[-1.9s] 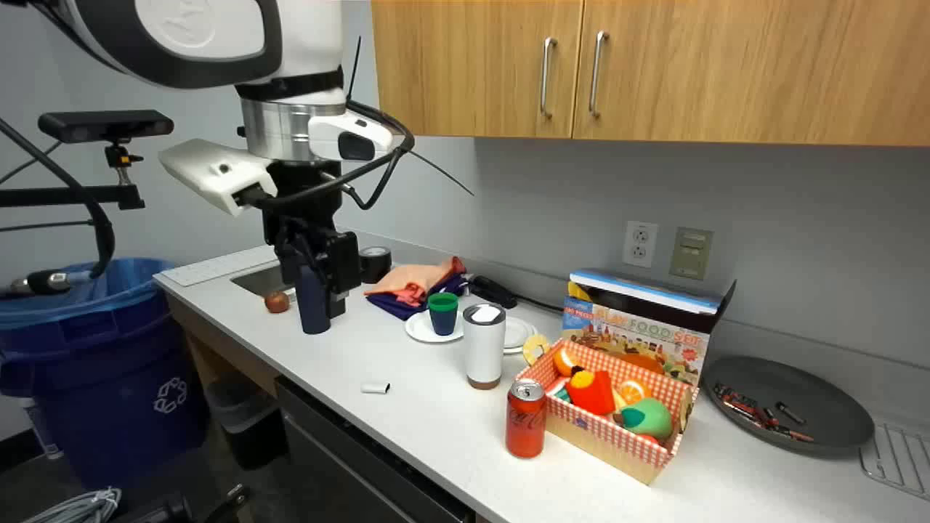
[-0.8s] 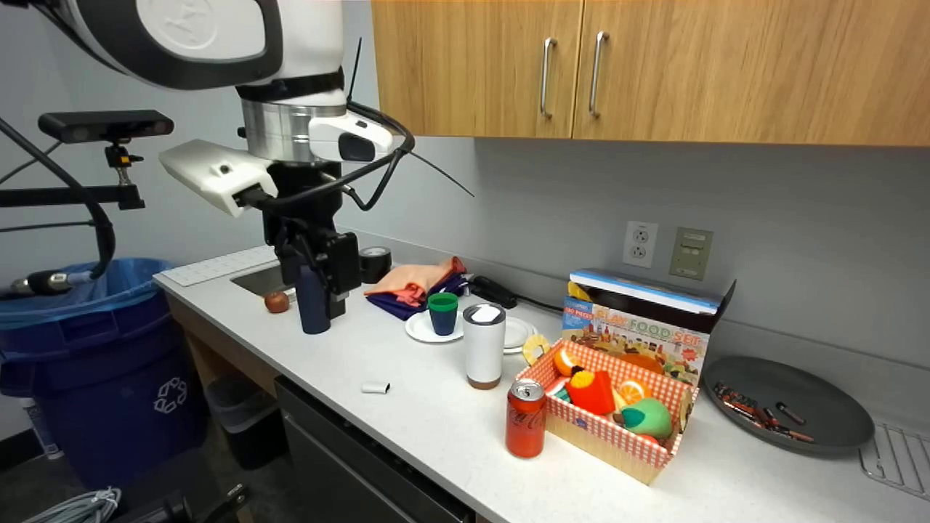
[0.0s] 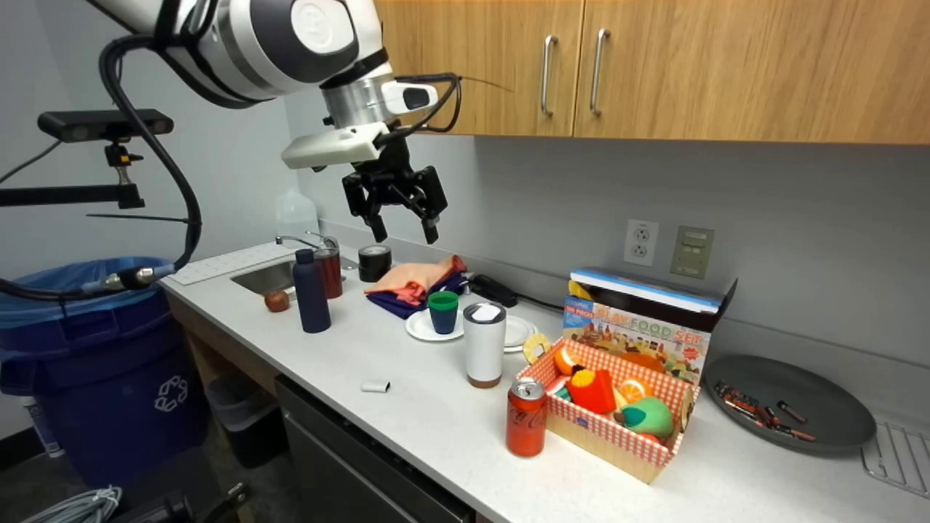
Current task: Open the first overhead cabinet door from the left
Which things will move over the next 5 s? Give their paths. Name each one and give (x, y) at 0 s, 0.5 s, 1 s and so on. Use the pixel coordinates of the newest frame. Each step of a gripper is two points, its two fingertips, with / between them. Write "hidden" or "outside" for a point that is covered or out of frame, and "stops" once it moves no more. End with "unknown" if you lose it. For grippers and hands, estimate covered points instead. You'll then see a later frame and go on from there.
gripper: (432, 242)/(384, 242) (429, 235)/(382, 238) (409, 149)/(367, 172) (432, 84)/(392, 120) (441, 71)/(401, 106) (492, 6)/(448, 42) (532, 32)/(485, 54) (553, 52)/(505, 65) (553, 72)/(506, 80) (551, 76)/(502, 75) (546, 78)/(496, 65)

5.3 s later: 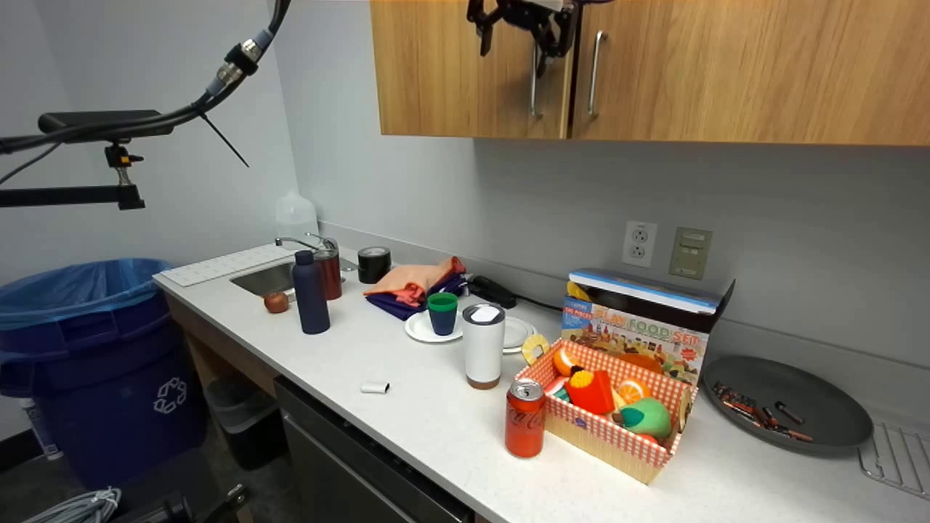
wooden cabinet door with metal handle: (472, 68) (461, 69) (448, 70) (442, 70) (438, 70) (433, 70) (433, 70) (428, 70) (409, 70) (388, 70) (357, 70)
gripper: (539, 78)/(489, 58) (518, 78)/(467, 52) (487, 76)/(434, 59) (443, 73)/(390, 69) (416, 57)/(359, 73) (456, 10)/(397, 43) outside/(439, 19) (487, 1)/(419, 4) (459, 4)/outside (405, 2)/(334, 5) (353, 1)/(287, 12)

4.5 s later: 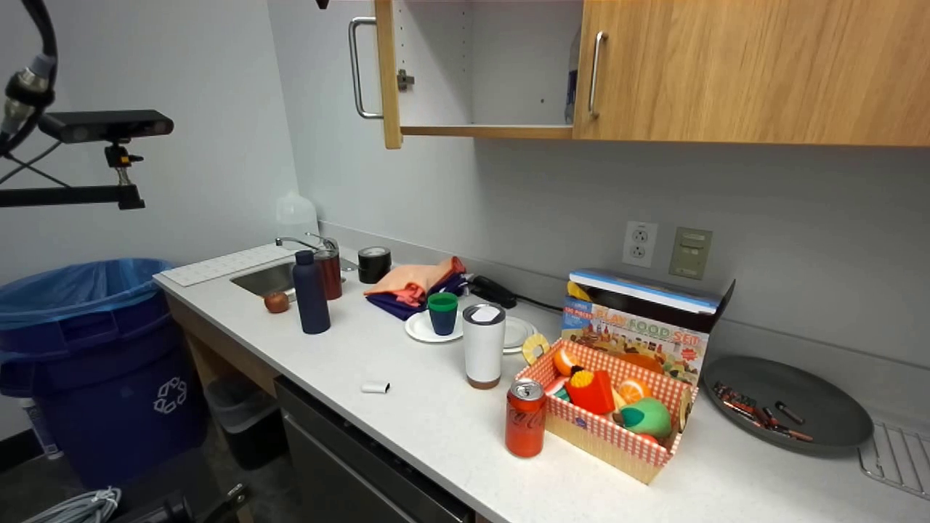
wooden cabinet door with metal handle: (385, 70) (355, 70) (329, 70) (302, 70) (276, 70) stops
gripper: (400, 2)/(330, 5) (350, 1)/(284, 12) (297, 2)/(229, 5) (228, 9)/outside (207, 20)/(128, 5) outside outside outside outside outside outside

